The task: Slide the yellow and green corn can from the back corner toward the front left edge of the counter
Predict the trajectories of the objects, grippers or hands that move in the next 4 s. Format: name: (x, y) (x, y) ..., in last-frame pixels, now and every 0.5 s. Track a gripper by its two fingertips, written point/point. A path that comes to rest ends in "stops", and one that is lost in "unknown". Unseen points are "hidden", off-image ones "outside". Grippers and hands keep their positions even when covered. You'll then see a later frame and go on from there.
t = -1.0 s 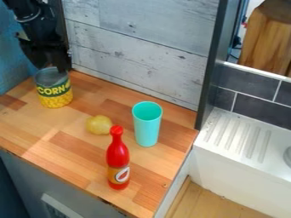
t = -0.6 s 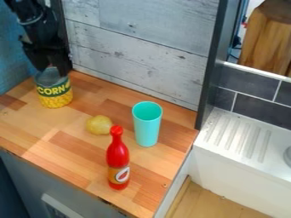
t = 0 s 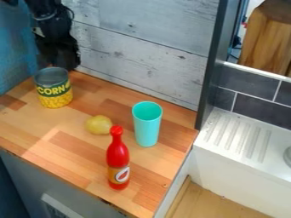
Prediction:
yellow and green corn can: (54, 87) (52, 89) (43, 99) (34, 109) (28, 115) stops
black robot gripper: (50, 70)/(70, 72) (54, 70)/(72, 73) (46, 82)/(65, 87) (38, 95)/(58, 101) (38, 97)/(59, 105) (50, 85)/(70, 93) (62, 86)/(80, 95) (71, 89)/(87, 101) (96, 86)/(109, 102)

